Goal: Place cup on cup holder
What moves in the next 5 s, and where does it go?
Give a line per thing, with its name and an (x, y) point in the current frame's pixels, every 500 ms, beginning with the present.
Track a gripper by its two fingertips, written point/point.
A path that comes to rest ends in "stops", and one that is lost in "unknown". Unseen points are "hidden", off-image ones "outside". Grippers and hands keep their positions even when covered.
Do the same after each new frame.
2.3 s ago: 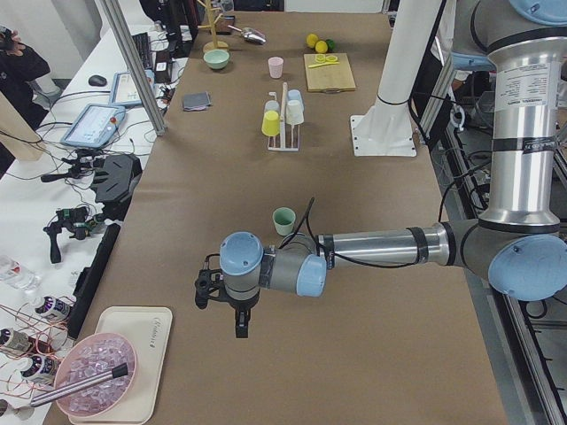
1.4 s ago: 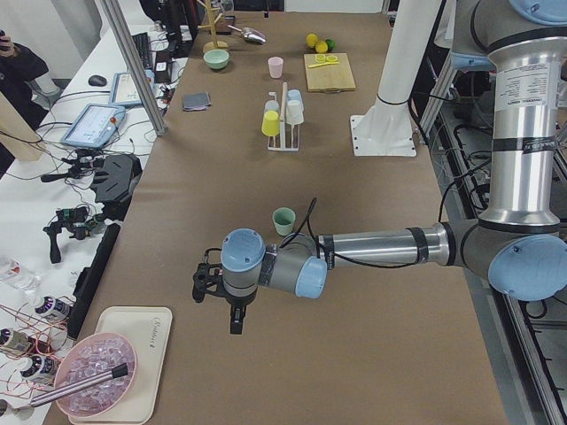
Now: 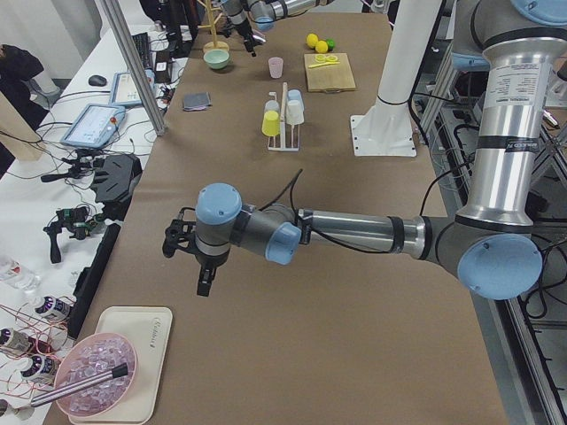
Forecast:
pink cup: (276, 67) (276, 67) (276, 67) (276, 67) (276, 67) (276, 67) (275, 66) (271, 61) (268, 57) (260, 51) (252, 45)
robot's left gripper: (197, 285)/(205, 255) (152, 261)/(161, 233) (160, 256)/(168, 231) (185, 242)/(194, 219) (208, 230)/(216, 209) (229, 219)/(234, 198) (243, 214)/(247, 194) (257, 223)/(261, 203) (266, 228)/(269, 209) (272, 232)/(276, 213) (278, 234)/(281, 215)
robot's right gripper: (253, 56)/(254, 46) (256, 63)/(258, 54) (262, 67)/(263, 59) (267, 72)/(268, 63) (270, 73)/(271, 64) (271, 74)/(273, 64) (274, 74)/(276, 65) (276, 73)/(277, 66) (267, 63)/(268, 58) (258, 55)/(258, 53) (249, 48)/(248, 52)

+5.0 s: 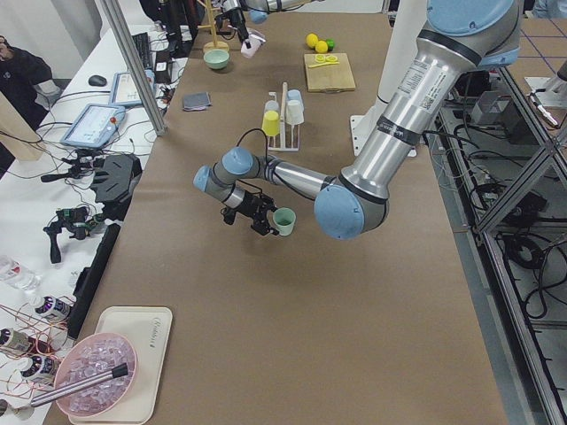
green cup: (283, 221) (288, 226) (289, 228) (272, 224) (236, 216) (204, 204) (192, 167) (181, 130) (183, 102) (219, 96) (256, 91)
pink cup: (252, 45) (247, 36) (242, 29) (242, 29) (246, 40) (250, 50) (256, 61) (262, 73) (266, 83) (268, 89) (270, 96)
robot's left gripper: (278, 234)/(281, 215) (290, 242)/(292, 225) (292, 240)/(293, 226) (269, 242)/(269, 227) (224, 237)/(225, 220) (191, 224)/(193, 207) (161, 195)/(164, 177) (151, 146)/(158, 128) (176, 103)/(186, 86) (215, 81)/(228, 67) (250, 89)/(263, 77)
robot's right gripper: (249, 48)/(248, 52) (246, 35)/(242, 44) (244, 20)/(235, 31) (245, 23)/(232, 31) (251, 35)/(237, 39) (257, 47)/(242, 49) (263, 58)/(248, 60) (270, 72)/(256, 74) (274, 79)/(260, 81) (277, 79)/(258, 82) (265, 66)/(245, 69)

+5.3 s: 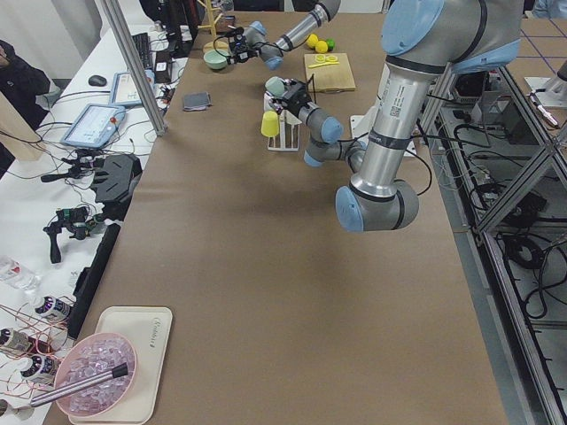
green cup: (276, 88) (282, 94) (287, 99) (292, 105) (293, 112) (294, 118) (295, 122) stops
robot's left gripper: (266, 92)/(278, 80) (281, 99)/(292, 88) (284, 106)/(295, 95) (282, 109)/(293, 97) (281, 111)/(292, 100) (276, 113)/(289, 99) (272, 111)/(286, 96) (243, 113)/(257, 99) (197, 140)/(210, 126) (151, 199)/(164, 182) (153, 263)/(165, 241)
robot's right gripper: (256, 56)/(236, 62) (236, 48)/(224, 65) (217, 58)/(218, 75) (224, 60)/(230, 70) (246, 54)/(248, 61) (270, 52)/(268, 56) (278, 45)/(273, 45) (274, 28)/(271, 24) (269, 15)/(270, 9) (265, 10)/(270, 3) (265, 10)/(270, 3)

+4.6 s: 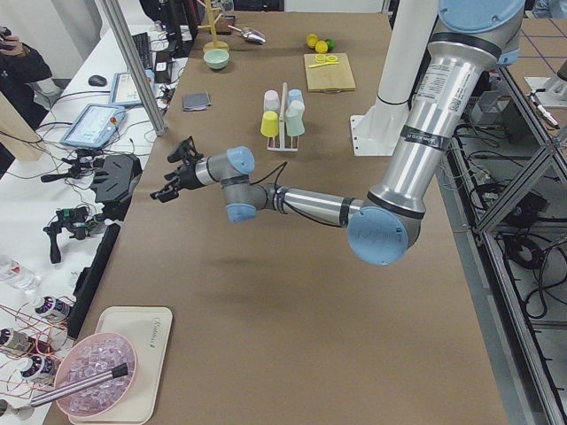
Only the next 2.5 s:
robot's left gripper: (147, 209)/(160, 191) (157, 270)/(169, 247) (186, 310)/(199, 284) (213, 325)/(223, 296) (227, 324)/(234, 294) (236, 334)/(243, 304)

